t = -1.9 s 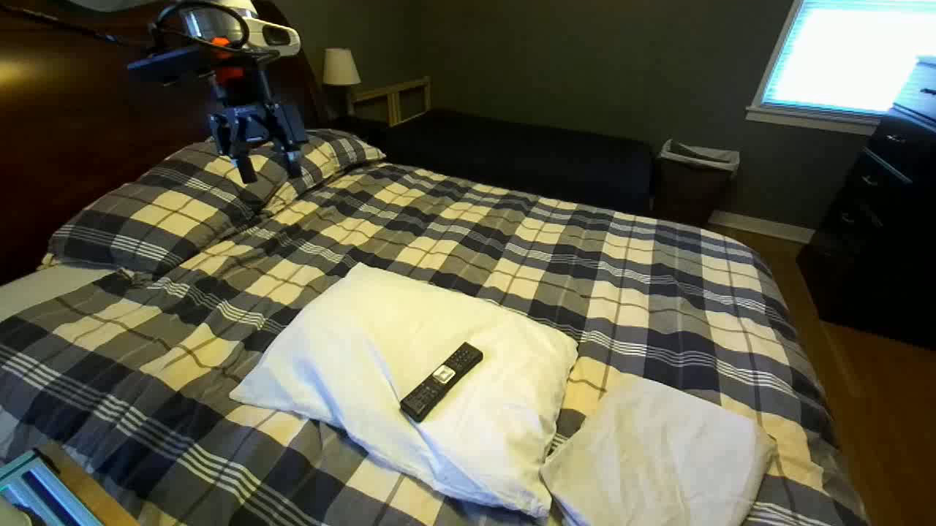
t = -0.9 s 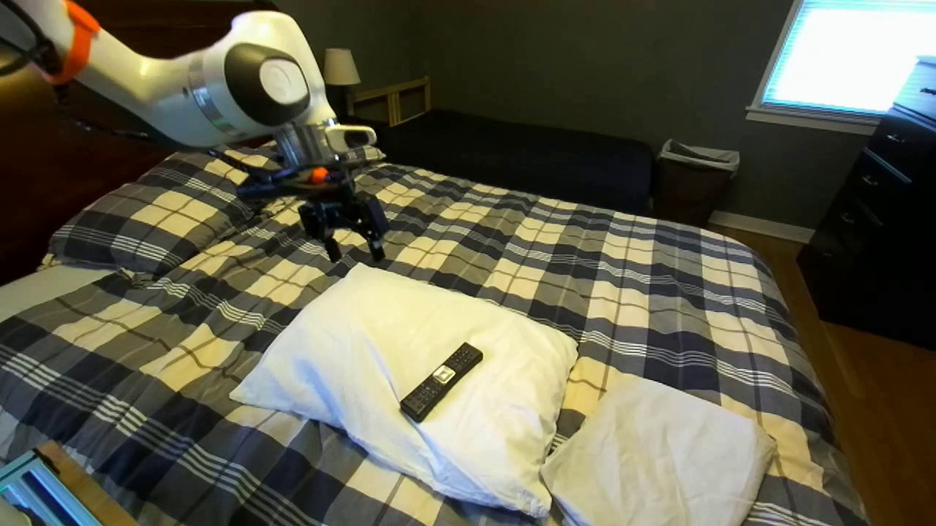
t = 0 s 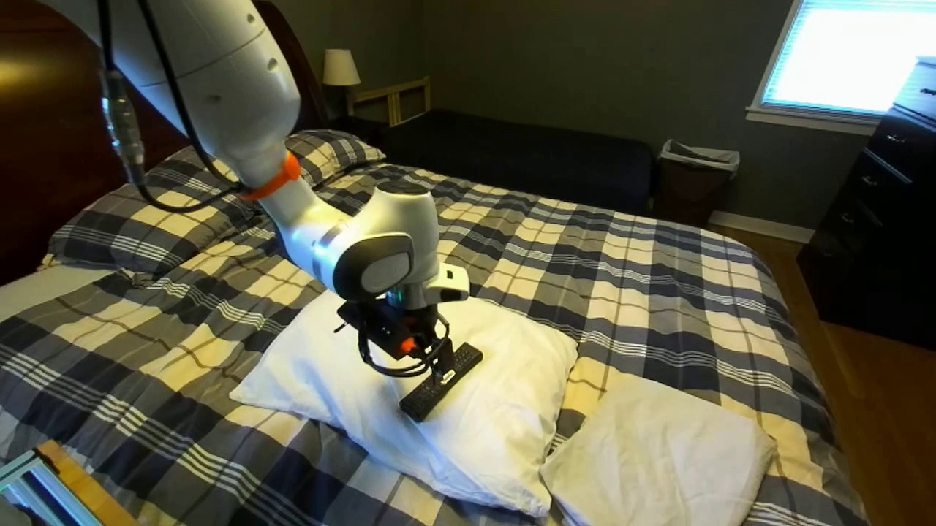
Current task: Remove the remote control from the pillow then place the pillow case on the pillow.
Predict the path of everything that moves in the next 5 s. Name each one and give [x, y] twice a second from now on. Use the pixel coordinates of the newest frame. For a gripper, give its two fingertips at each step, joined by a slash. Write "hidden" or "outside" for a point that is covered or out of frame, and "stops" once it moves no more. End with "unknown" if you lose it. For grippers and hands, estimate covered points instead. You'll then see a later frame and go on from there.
black remote control: [442, 381] [442, 381] [442, 381] [439, 381] [440, 380] [440, 380] [441, 381] [442, 381] [444, 383] [432, 396] [404, 438]
gripper: [437, 379]/[404, 356] [448, 389]/[418, 365] [448, 388]/[425, 367] [445, 385]/[434, 375] [438, 381]/[436, 379] [442, 380]/[424, 362] [444, 386]/[419, 362] [449, 399]/[426, 377] [447, 395]/[433, 381] [434, 403]/[423, 386] [398, 455]/[395, 433]

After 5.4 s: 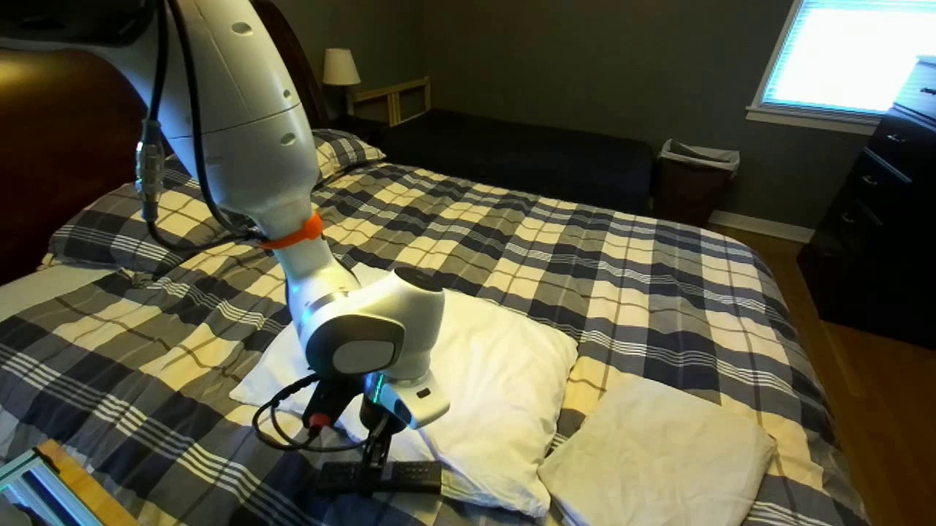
black remote control: [379, 476] [375, 491] [373, 501] stops
gripper: [368, 491]/[373, 465] [361, 500]/[372, 472] [379, 507]/[396, 459] [412, 519]/[424, 474] [417, 516]/[428, 472] outside/[478, 478] outside/[527, 481] [585, 520]/[565, 477] [588, 506]/[567, 465] [581, 483]/[557, 450] [582, 484]/[557, 454]

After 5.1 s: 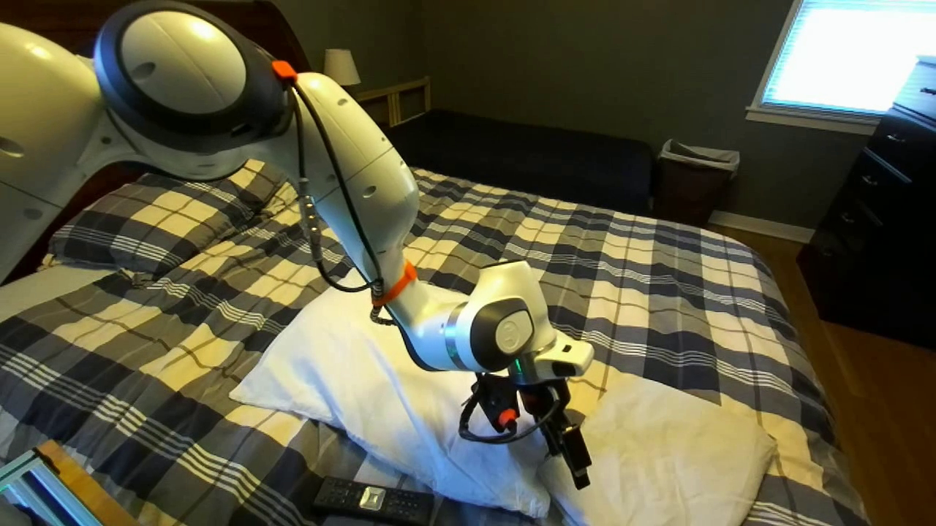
light grey pillow case: [660, 463] [660, 463] [660, 463] [660, 463] [661, 463] [664, 463] [666, 462] [660, 460] [645, 454] [612, 437] [572, 416]
gripper: [583, 484]/[557, 454] [581, 478]/[555, 450] [577, 484]/[551, 457] [576, 493]/[552, 470] [571, 495]/[562, 487] [586, 499]/[585, 498] [601, 488]/[599, 487] [591, 457]/[590, 455] [573, 423]/[572, 421] [548, 389]/[546, 388] [508, 348]/[507, 347]

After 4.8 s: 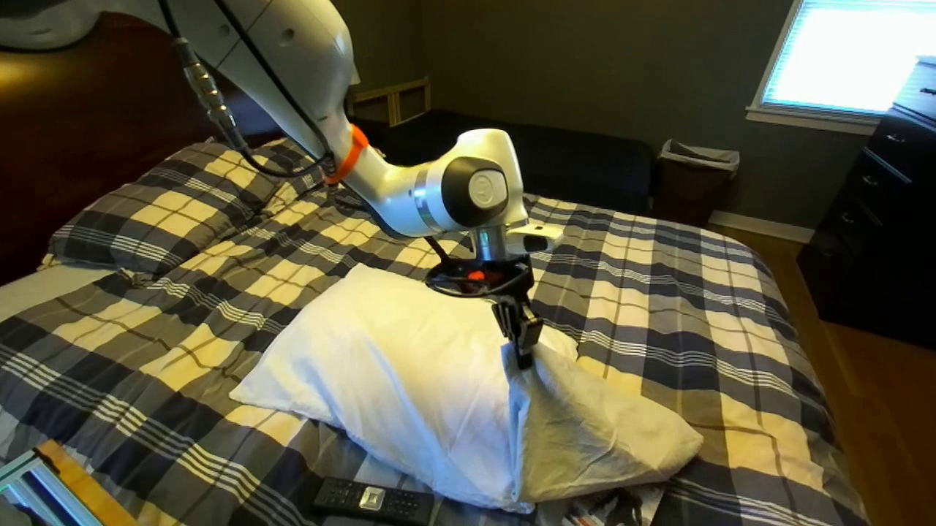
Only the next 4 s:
light grey pillow case: [588, 425] [549, 402] [510, 379] [472, 358] [445, 344] [425, 345] [417, 355] stops
gripper: [526, 366]/[525, 365] [479, 326]/[478, 325] [442, 301]/[441, 300] [411, 287]/[410, 287] [389, 268]/[388, 268] [373, 263]/[371, 263] [387, 250]/[372, 247] [423, 247]/[389, 242] [435, 257]/[393, 252]

